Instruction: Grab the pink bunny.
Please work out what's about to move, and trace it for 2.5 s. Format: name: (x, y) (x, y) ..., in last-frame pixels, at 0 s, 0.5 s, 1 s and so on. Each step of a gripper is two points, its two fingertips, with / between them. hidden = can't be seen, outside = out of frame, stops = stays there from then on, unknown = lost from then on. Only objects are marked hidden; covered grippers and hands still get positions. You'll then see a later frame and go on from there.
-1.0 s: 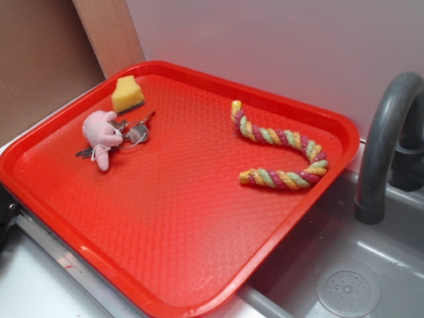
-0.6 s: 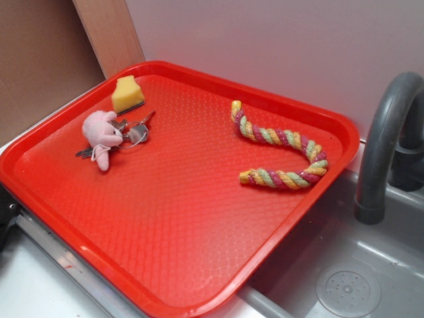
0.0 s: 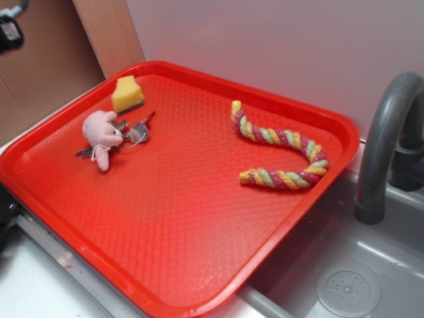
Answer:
pink plush bunny: (101, 135) (101, 135) (101, 135) (98, 128) (87, 95) (78, 68)
robot's right gripper: outside/(8, 48) (17, 114)/(60, 83) (80, 147)/(121, 122) (97, 157)/(129, 139) (86, 130)/(118, 118) (94, 81)/(123, 81)

